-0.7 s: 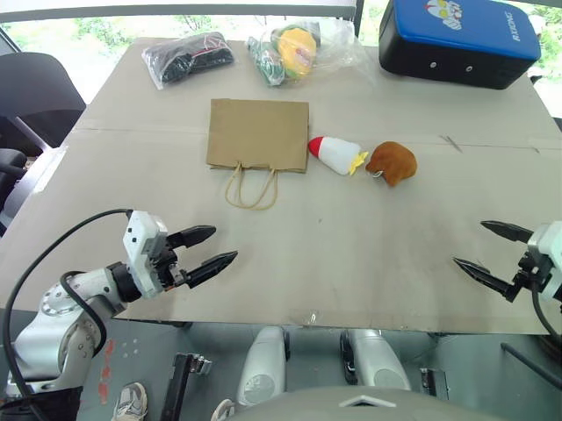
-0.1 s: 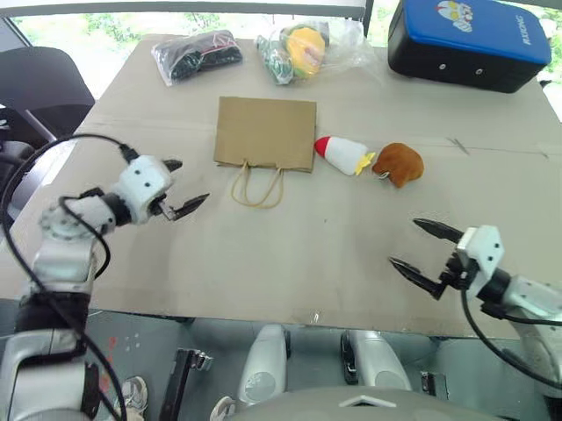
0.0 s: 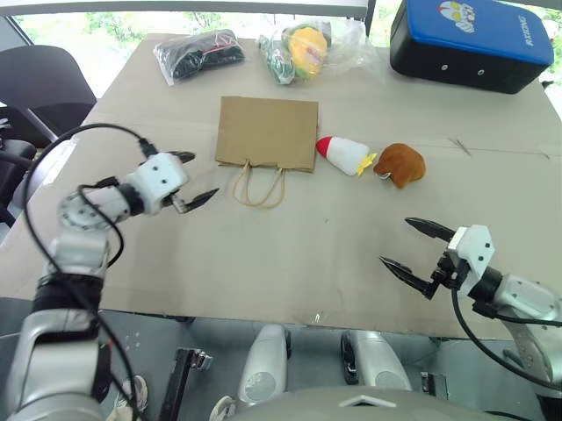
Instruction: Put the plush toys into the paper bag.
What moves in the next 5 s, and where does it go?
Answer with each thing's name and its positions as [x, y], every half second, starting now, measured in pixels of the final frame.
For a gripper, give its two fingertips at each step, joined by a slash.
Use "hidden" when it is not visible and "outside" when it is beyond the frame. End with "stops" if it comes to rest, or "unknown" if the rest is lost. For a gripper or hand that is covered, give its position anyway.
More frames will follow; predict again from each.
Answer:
brown paper bag: [267, 134] [272, 156] [278, 177] [270, 191] [248, 192] [250, 195] [244, 190] [245, 189] [254, 189] [261, 189] [262, 189]
white and red rocket plush: [346, 154] [344, 154] [341, 154] [337, 155] [332, 156] [335, 154] [335, 153] [332, 144] [301, 156] [276, 177] [265, 187]
brown plush toy: [400, 164] [397, 164] [394, 163] [389, 163] [386, 164] [388, 164] [388, 165] [392, 164] [388, 163] [391, 164] [394, 165]
left gripper: [196, 155]/[220, 189] [237, 160]/[252, 181] [278, 164]/[285, 174] [276, 137]/[279, 141] [222, 92]/[225, 96] [214, 143]/[217, 146] [200, 136]/[203, 140] [206, 125]/[209, 128] [229, 118]/[233, 122] [231, 125]/[234, 128] [230, 127]/[233, 131]
right gripper: [405, 219]/[379, 257] [353, 211]/[336, 239] [302, 202]/[293, 221] [269, 198]/[264, 213] [270, 197]/[264, 216] [304, 172]/[293, 192] [331, 138]/[320, 148] [331, 136]/[325, 150] [289, 149]/[292, 166] [307, 129]/[307, 158] [354, 126]/[349, 153]

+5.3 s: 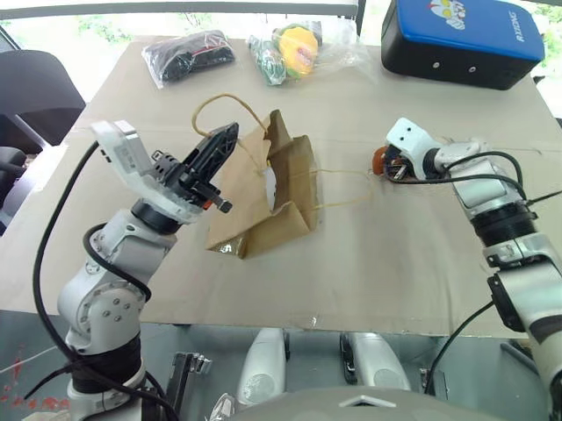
brown paper bag: [262, 189] [261, 189] [261, 190] [262, 190] [255, 190] [257, 168] [278, 166] [279, 165] [282, 160] [281, 159] [299, 160]
white and red rocket plush: [265, 187] [264, 187] [265, 187] [266, 187] [258, 185] [279, 171] [300, 169] [297, 165] hidden hidden hidden
brown plush toy: [394, 164] [337, 124] [308, 158] [279, 193] [268, 192] [265, 174] [281, 172] [278, 170] [279, 161] [278, 159] hidden
left gripper: [235, 123]/[238, 126] [241, 120]/[244, 124] [224, 127]/[227, 131] [207, 134]/[211, 138] [194, 132]/[198, 136] [180, 92]/[184, 96] [234, 121]/[238, 124] [214, 152]/[227, 162] [236, 174]/[263, 191] [243, 175]/[284, 189] [254, 174]/[259, 175]
right gripper: [385, 153]/[379, 163] [340, 111]/[335, 131] [329, 136]/[325, 164] [318, 161]/[314, 196] [353, 199]/[350, 202] [310, 107]/[306, 112] [327, 121]/[318, 131] [372, 172]/[358, 198] [301, 194]/[296, 205] [299, 198]/[292, 212] [401, 175]/[375, 212]

